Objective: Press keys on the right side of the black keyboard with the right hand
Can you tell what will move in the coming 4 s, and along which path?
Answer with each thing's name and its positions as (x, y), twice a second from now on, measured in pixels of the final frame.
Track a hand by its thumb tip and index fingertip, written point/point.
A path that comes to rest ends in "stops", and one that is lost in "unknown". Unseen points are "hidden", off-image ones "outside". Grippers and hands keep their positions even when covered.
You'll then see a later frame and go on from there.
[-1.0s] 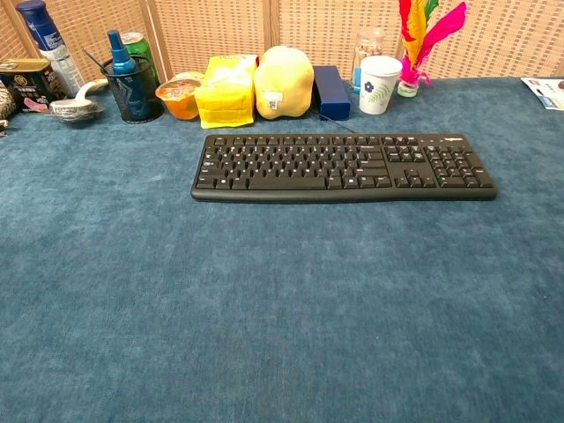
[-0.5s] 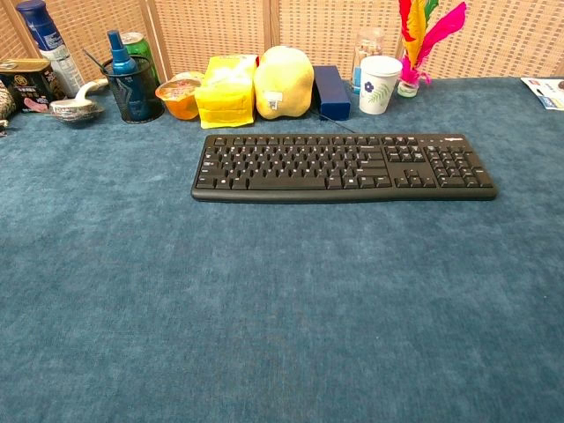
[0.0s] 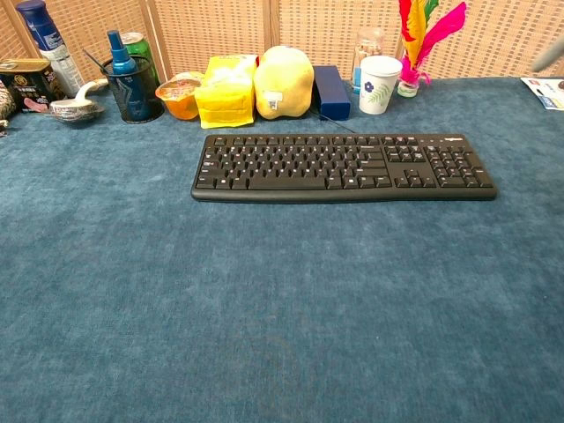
white and black five-fingered robot hand: (562, 104)/(535, 69) (516, 114)/(469, 110) (483, 137)/(442, 137) (461, 164)/(423, 165) (452, 169)/(416, 171) (448, 170)/(412, 172) (467, 150)/(428, 145) (532, 126)/(489, 91) outside

